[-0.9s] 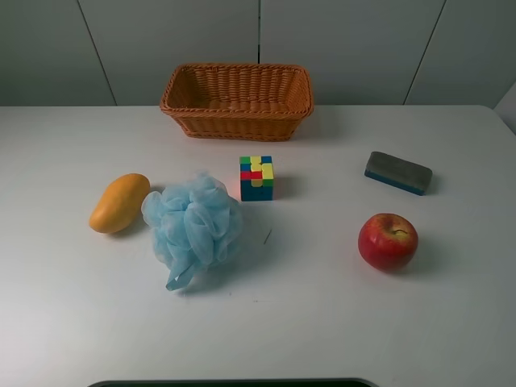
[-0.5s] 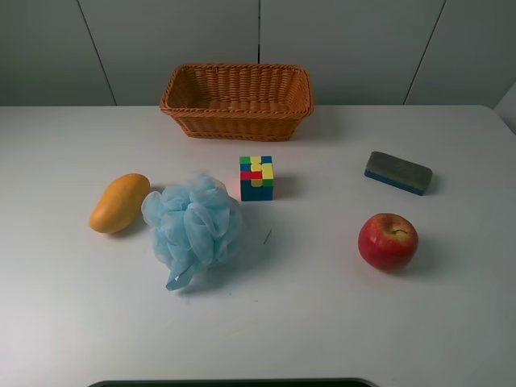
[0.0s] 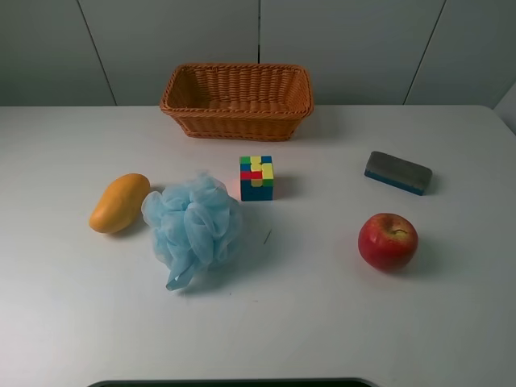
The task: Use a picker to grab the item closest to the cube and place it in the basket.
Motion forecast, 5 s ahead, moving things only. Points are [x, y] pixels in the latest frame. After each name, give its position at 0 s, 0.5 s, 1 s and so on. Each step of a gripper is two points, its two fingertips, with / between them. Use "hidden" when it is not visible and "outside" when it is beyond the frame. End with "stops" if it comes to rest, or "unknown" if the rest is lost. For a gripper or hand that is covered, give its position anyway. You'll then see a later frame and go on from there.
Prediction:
blue mesh bath sponge: [192, 227] [192, 227] [192, 227] [192, 227] [191, 229] [194, 211] [200, 178] [202, 129] [201, 53] [216, 62] [225, 84]
black robot gripper: outside outside outside [172, 145]/[215, 173] [179, 203]/[214, 227] [182, 198]/[209, 214] [182, 162]/[204, 174] [182, 112]/[198, 121] [181, 37]/[193, 45] [199, 57]/[215, 63] [210, 82]/[229, 88]

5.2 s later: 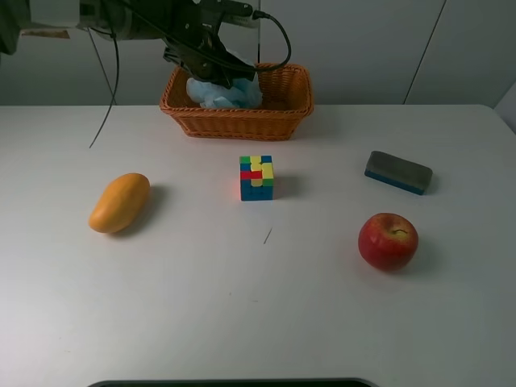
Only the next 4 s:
black robot gripper: [210, 83]/[230, 89] [186, 80]/[240, 91] outside outside outside outside outside outside outside

